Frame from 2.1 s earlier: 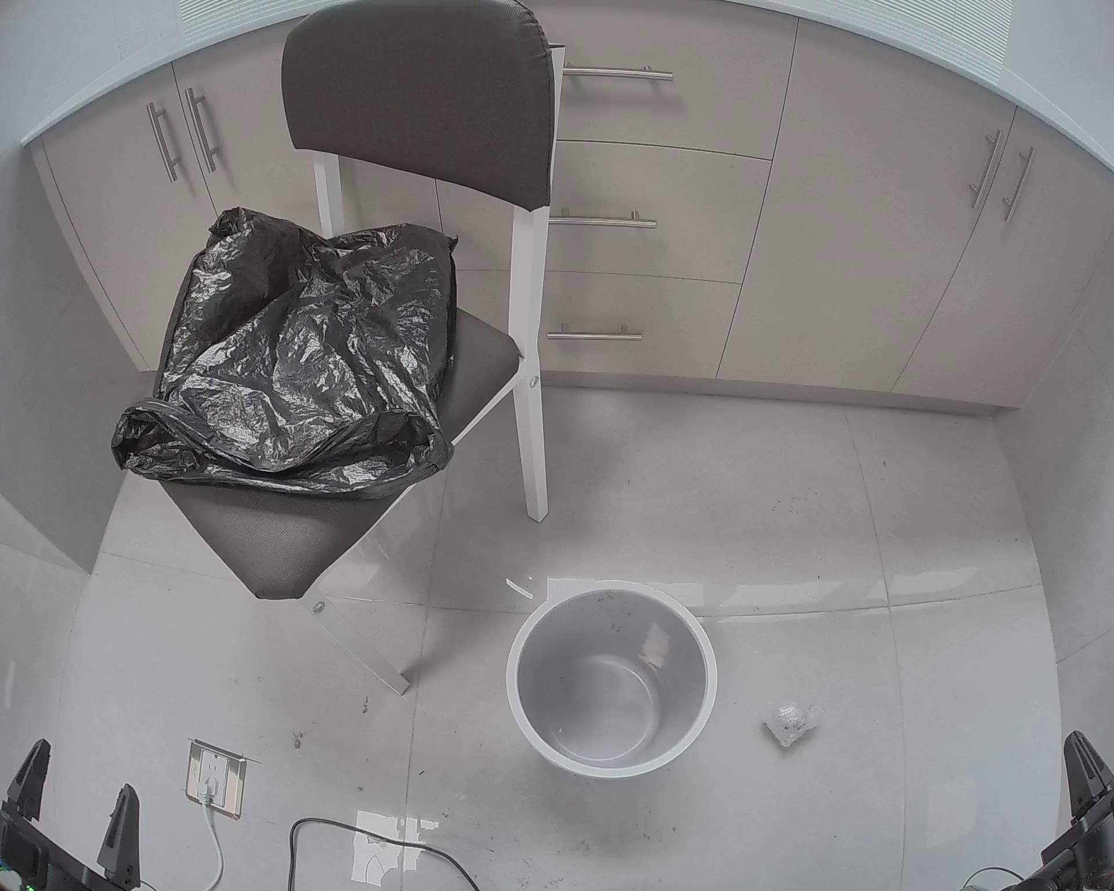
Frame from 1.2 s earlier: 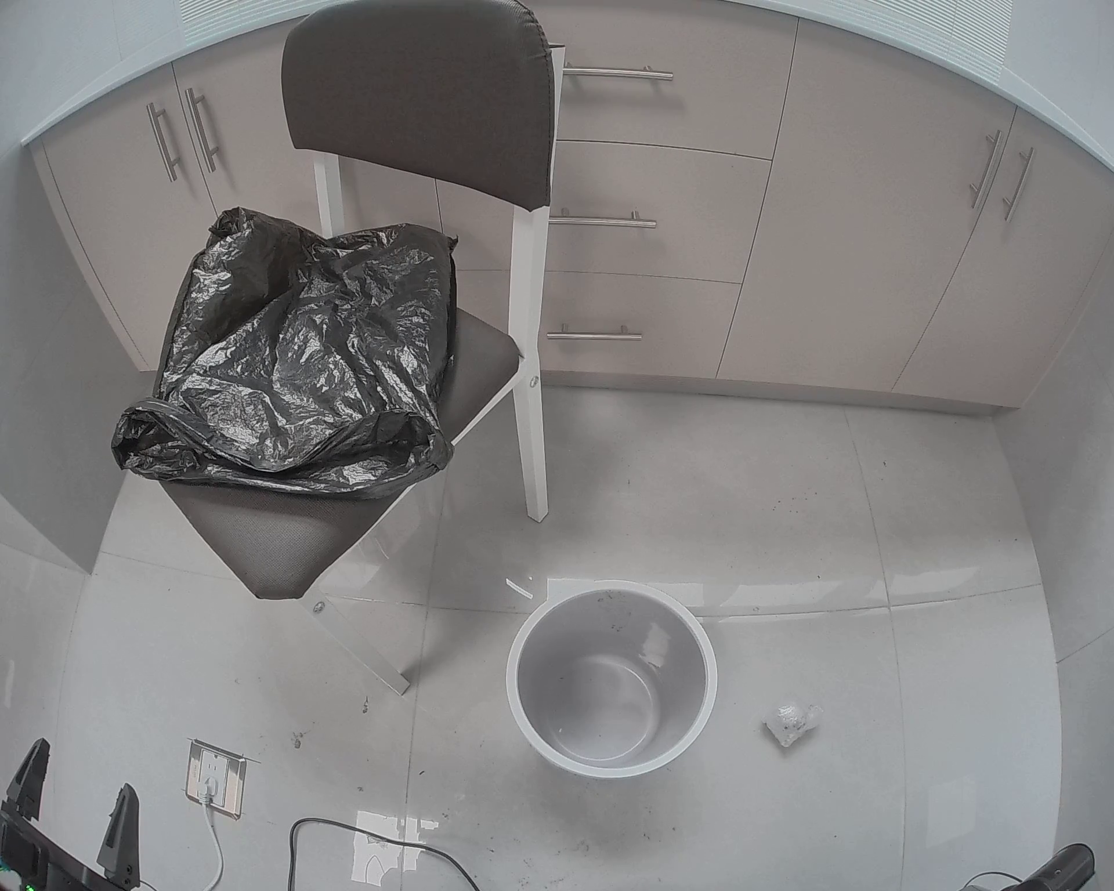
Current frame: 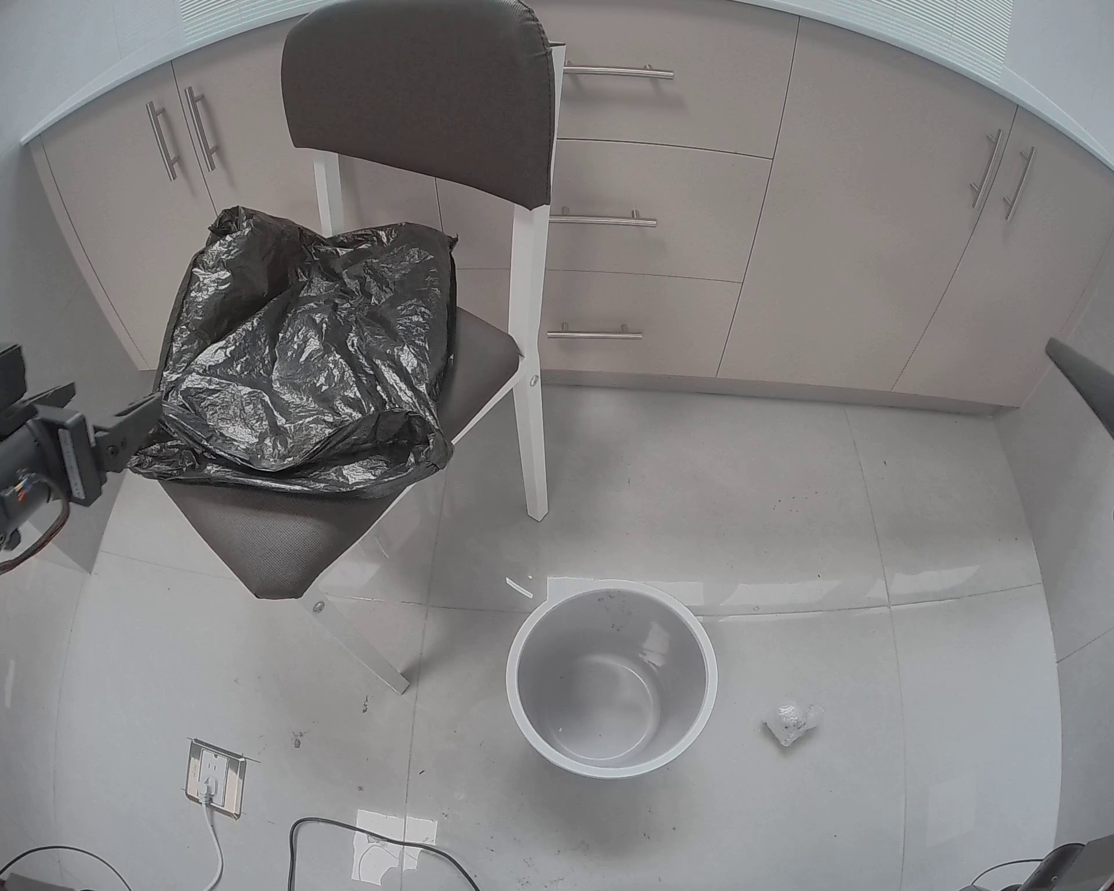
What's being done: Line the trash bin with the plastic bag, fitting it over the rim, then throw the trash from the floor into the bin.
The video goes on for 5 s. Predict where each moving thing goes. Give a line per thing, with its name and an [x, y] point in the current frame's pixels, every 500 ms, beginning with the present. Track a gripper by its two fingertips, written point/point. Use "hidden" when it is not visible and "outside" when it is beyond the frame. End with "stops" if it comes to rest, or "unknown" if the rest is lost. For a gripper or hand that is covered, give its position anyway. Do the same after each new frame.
black plastic bag: [301, 358] [301, 358] [301, 358] [301, 358] [301, 359] [303, 361] [304, 362] [301, 360] [294, 364] [304, 413] [389, 476]
robot's left gripper: [72, 391]/[155, 401] [214, 355]/[300, 397] [274, 356]/[350, 424] [311, 357]/[387, 426] [322, 386]/[393, 459] [335, 380]/[407, 449] [351, 386]/[421, 452] [385, 419]/[389, 421] [346, 343]/[351, 344] [279, 395]/[280, 391] [419, 458]/[420, 452]
robot's right gripper: [1053, 343]/[1054, 345] [980, 395]/[982, 396] [962, 410]/[963, 411] [963, 411]/[965, 412] [963, 411]/[965, 412] [963, 411]/[965, 413] [962, 412]/[964, 413] [964, 411]/[966, 412] [960, 418]/[962, 419] [924, 445]/[926, 446] [783, 567]/[786, 566]

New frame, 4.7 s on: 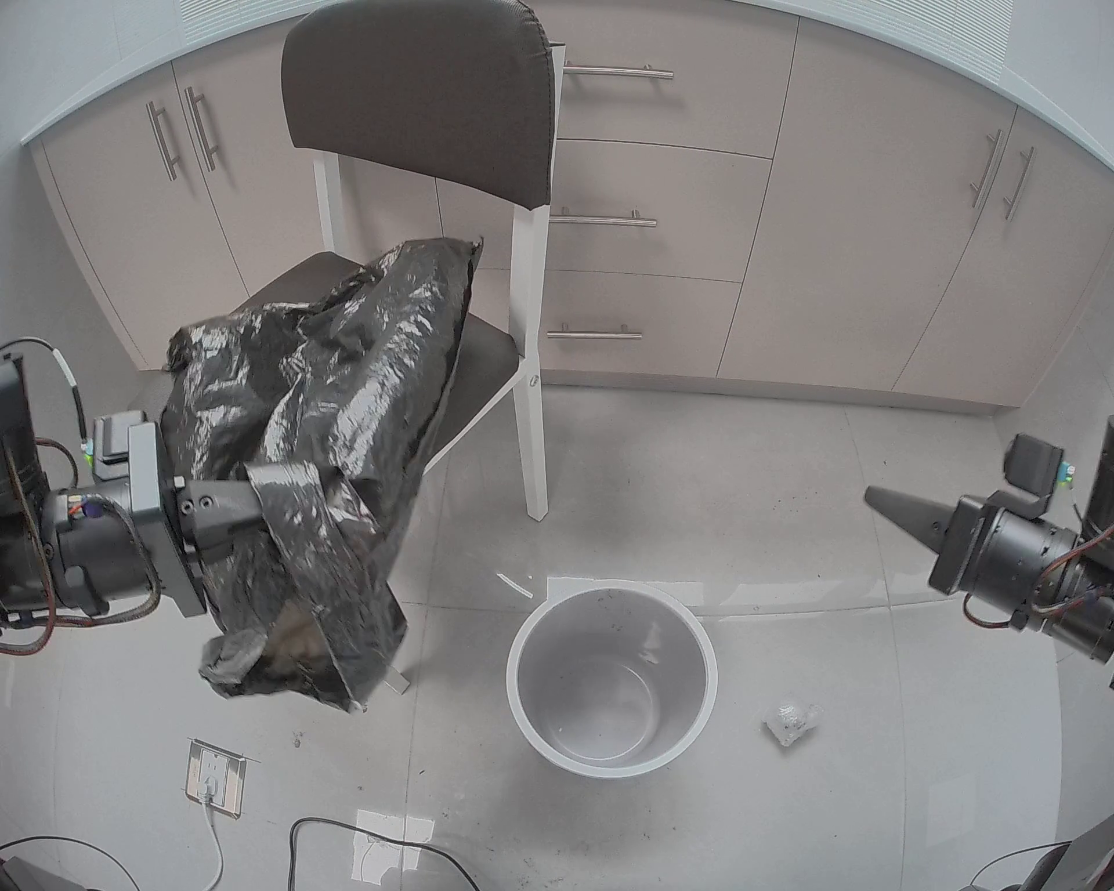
black plastic bag: [317, 458] [437, 489] [488, 503] [491, 505] [494, 496] [500, 480] [521, 470] [591, 525] [658, 524] [666, 556] [654, 593]
robot's left gripper: [317, 501]/[317, 496] [489, 391]/[490, 383] [549, 426]/[550, 419] [537, 423]/[538, 415] [527, 429]/[527, 421] [526, 429]/[526, 421] [526, 432]/[527, 424] [561, 509]/[562, 503] [578, 597]/[579, 593] [595, 622]/[596, 618] [607, 654]/[608, 651]
robot's right gripper: [873, 492]/[876, 492] [708, 643]/[712, 642] [576, 739]/[665, 684] [509, 807]/[601, 745] [507, 743]/[604, 700] [514, 713]/[581, 691] [592, 672]/[597, 670] [671, 654]/[675, 652] [743, 572]/[746, 571] [750, 592]/[753, 590] [721, 646]/[725, 643]

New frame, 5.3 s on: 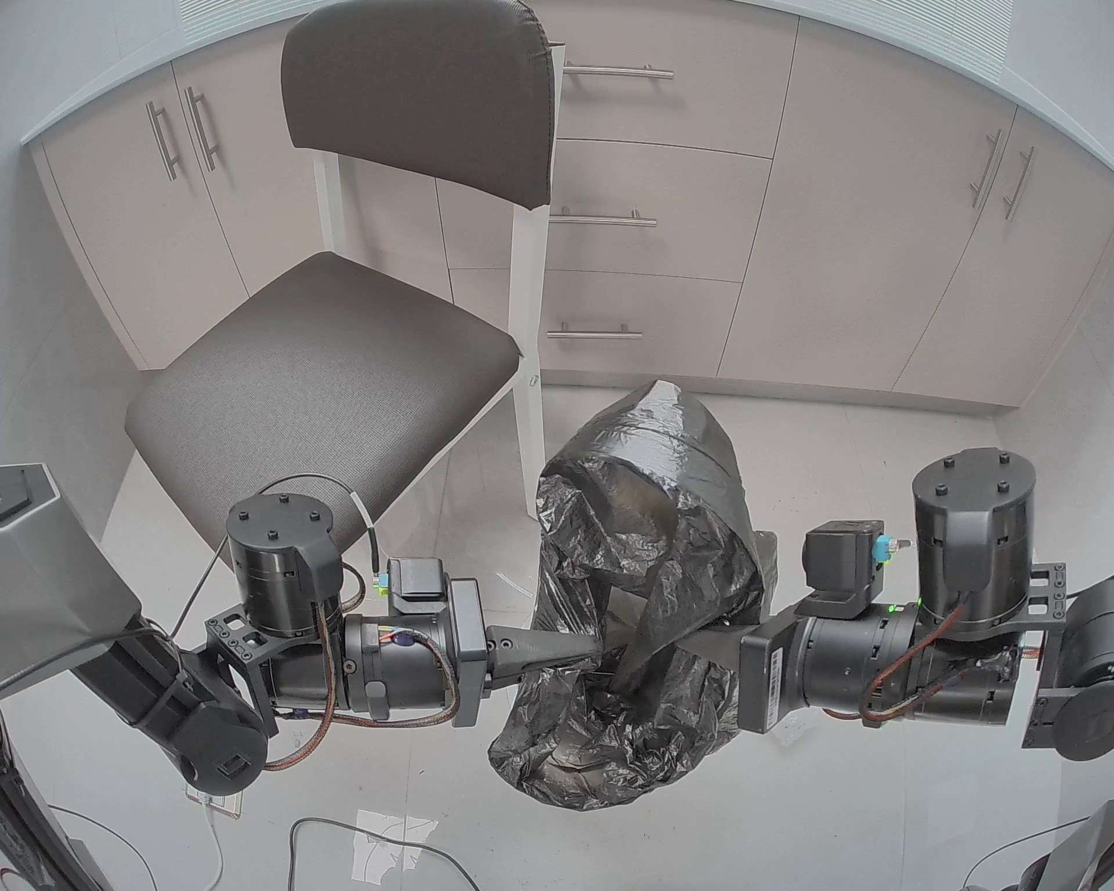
black plastic bag: [634, 599] [604, 606] [588, 621] [582, 641] [584, 669] [597, 696] [609, 702] [617, 696] [613, 690] stops
robot's left gripper: [594, 649]/[596, 646] [577, 640]/[578, 637] [550, 645]/[551, 642] [526, 651]/[527, 649] [526, 678]/[528, 676] [516, 693]/[519, 692] [517, 699]/[520, 699] stops
robot's right gripper: [681, 627]/[685, 625] [645, 637]/[649, 635] [617, 654]/[621, 652] [603, 694]/[607, 692] [606, 734]/[609, 732] [662, 770]/[665, 768] [716, 780]/[719, 778] [735, 752]/[738, 751] [732, 748]/[739, 745] [687, 748]/[763, 720] [671, 576]/[756, 567]

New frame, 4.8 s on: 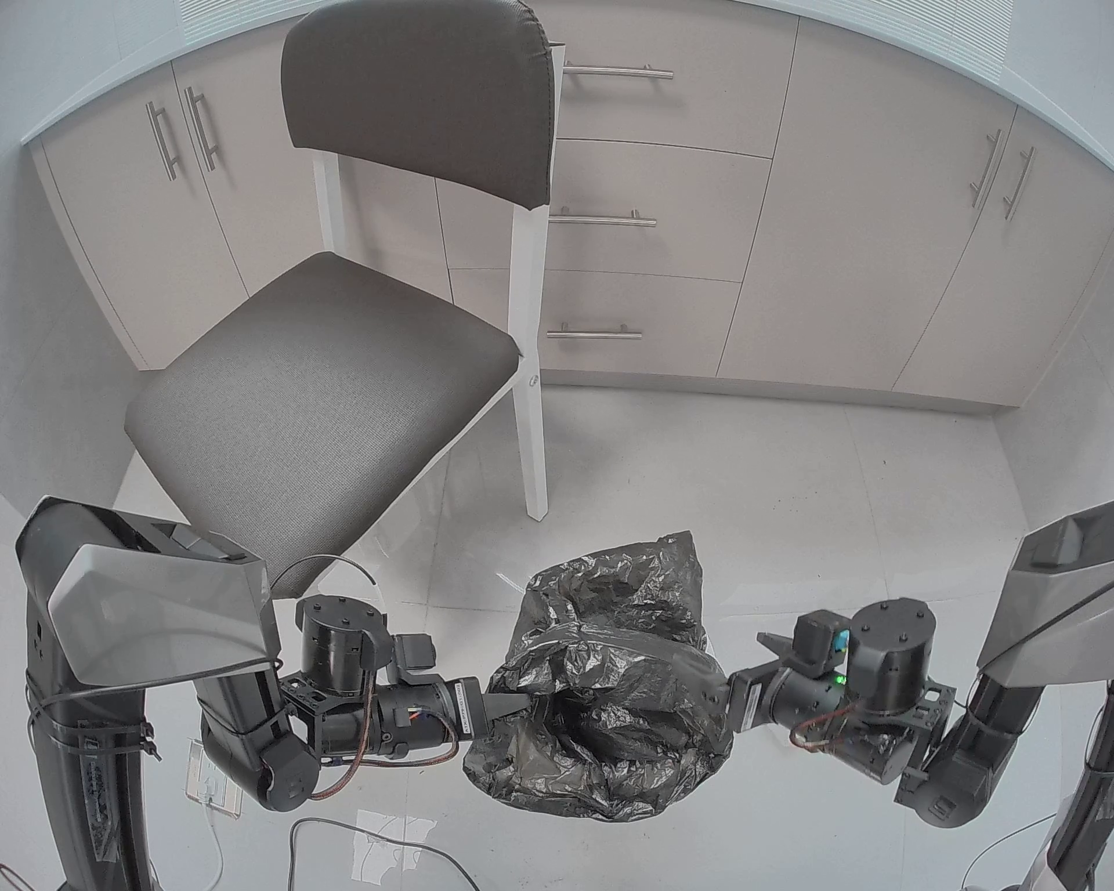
black plastic bag: [606, 687] [605, 688] [604, 689] [603, 690] [601, 697] [598, 704] [596, 712] stops
robot's right gripper: [681, 659]/[762, 636] [649, 488]/[737, 491] [653, 489]/[731, 493] [640, 514]/[715, 519] [604, 565]/[682, 565] [583, 599]/[664, 595] [566, 626]/[649, 617] [565, 645]/[647, 635] [579, 640]/[655, 634] [580, 636]/[659, 633] [603, 618]/[691, 619]

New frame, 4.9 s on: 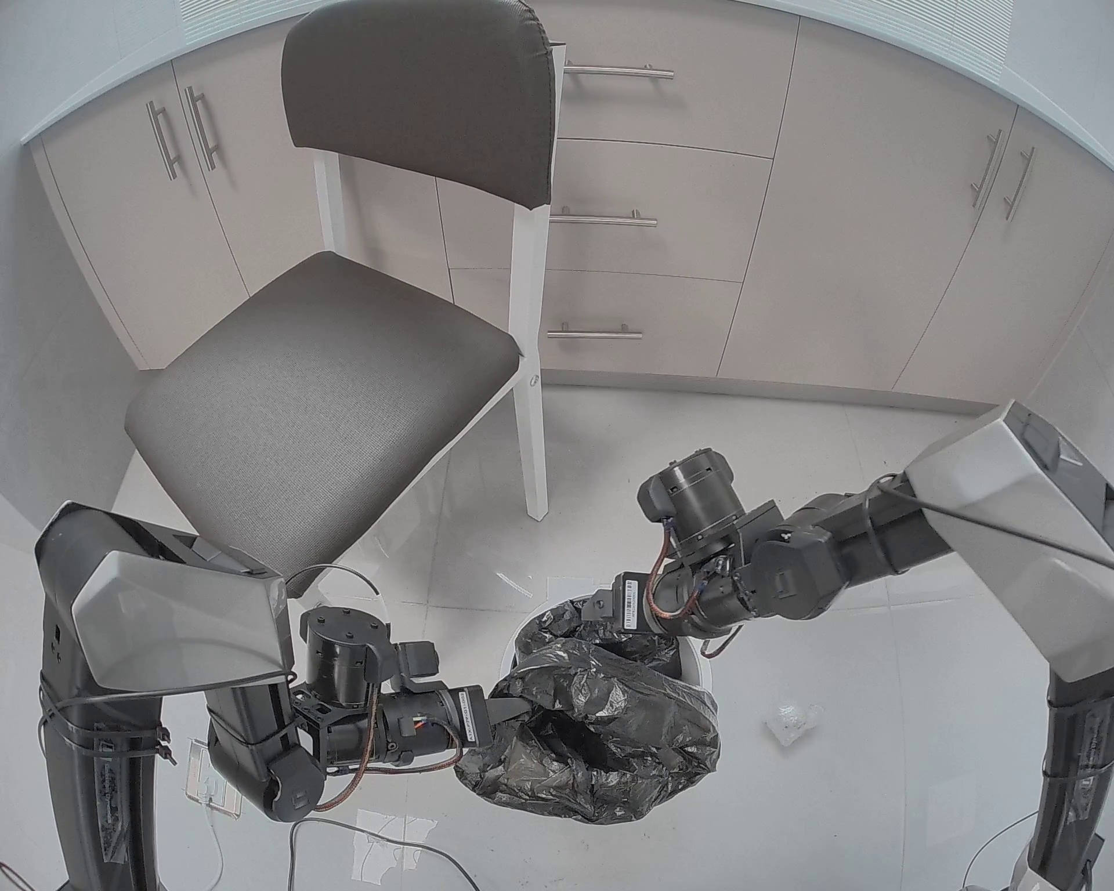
robot's right gripper: [592, 614]/[679, 618] [631, 648]/[715, 617] [621, 593]/[702, 578] [636, 612]/[713, 596] [640, 630]/[715, 613] [645, 617]/[722, 601] [662, 669]/[734, 629] [664, 705]/[727, 651] [656, 730]/[716, 675] [665, 748]/[722, 685] [649, 733]/[706, 673]

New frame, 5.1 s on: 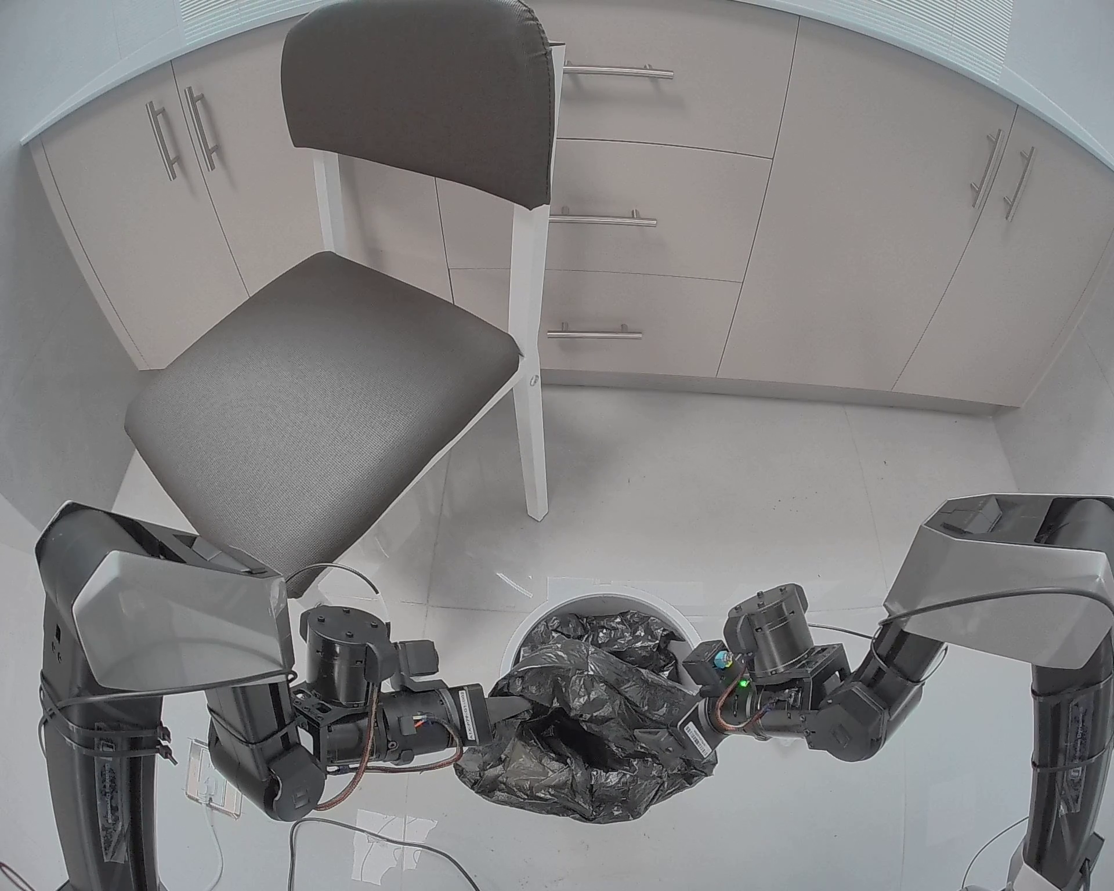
black plastic bag: [592, 720] [592, 720] [592, 717] [587, 710] [588, 700] [598, 693] [602, 687] [602, 688] [602, 689] [604, 685] [607, 680]
robot's left gripper: [526, 701]/[528, 701] [526, 701]/[528, 701] [524, 701]/[527, 701] [485, 642]/[487, 641] [506, 628]/[508, 628] [525, 613]/[528, 613] [528, 606]/[531, 606] [523, 604]/[526, 604] [520, 608]/[523, 608] [486, 603]/[552, 596] [465, 594]/[533, 580]
robot's right gripper: [643, 729]/[700, 669] [633, 724]/[685, 671] [659, 690]/[662, 687] [674, 666]/[677, 664] [678, 655]/[681, 653] [694, 634]/[697, 633] [713, 610]/[716, 608] [710, 612]/[713, 611] [711, 611]/[714, 610] [709, 612]/[712, 610] [706, 597]/[710, 596]

